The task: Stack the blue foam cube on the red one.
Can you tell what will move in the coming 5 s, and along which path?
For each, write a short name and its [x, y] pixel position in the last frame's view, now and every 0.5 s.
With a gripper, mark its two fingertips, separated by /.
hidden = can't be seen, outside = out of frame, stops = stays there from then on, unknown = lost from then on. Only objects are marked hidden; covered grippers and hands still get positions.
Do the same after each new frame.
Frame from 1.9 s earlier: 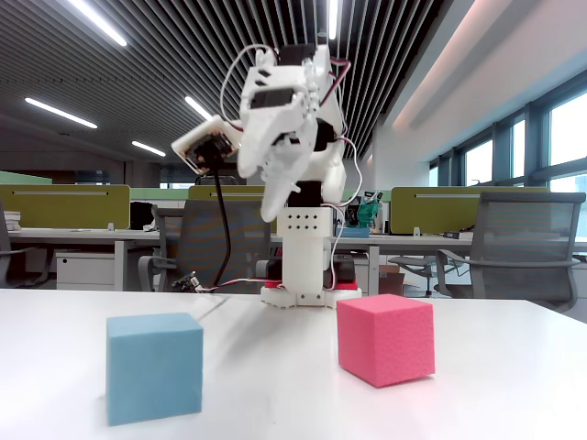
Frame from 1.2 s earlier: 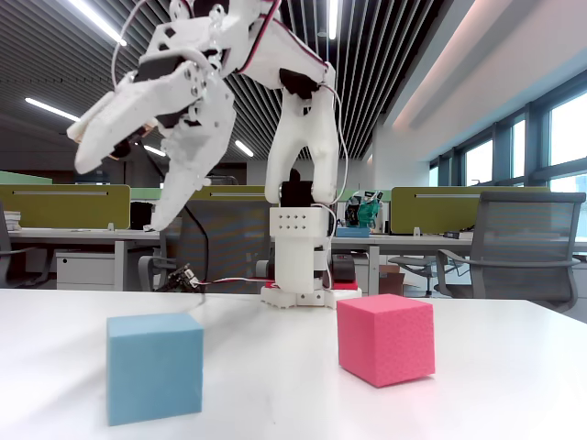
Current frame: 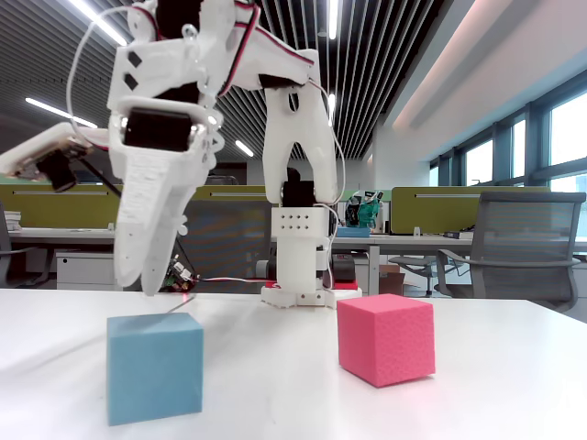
blue foam cube: [154, 368] [154, 368] [141, 370] [134, 315] [194, 251] [294, 209] [356, 197] [364, 231] [371, 265] stops
white robot gripper: [125, 284]/[150, 294] [138, 341]/[160, 335] [132, 359]/[153, 349] [129, 301]/[153, 299] [193, 234]/[207, 241] [300, 190]/[292, 202] [368, 178]/[346, 191] [376, 215]/[354, 224] [384, 253]/[362, 257] [394, 241]/[361, 261] [368, 145]/[343, 197]

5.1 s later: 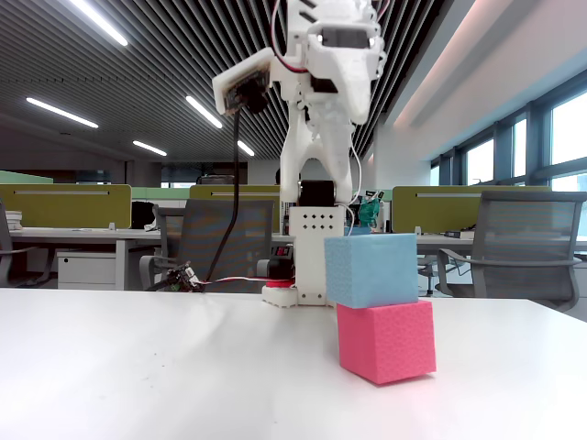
white robot gripper: [360, 123]/[338, 181] [317, 174]/[311, 217] [296, 222]/[298, 252] [294, 236]/[299, 260] [294, 235]/[299, 260] [294, 230]/[299, 260] stops

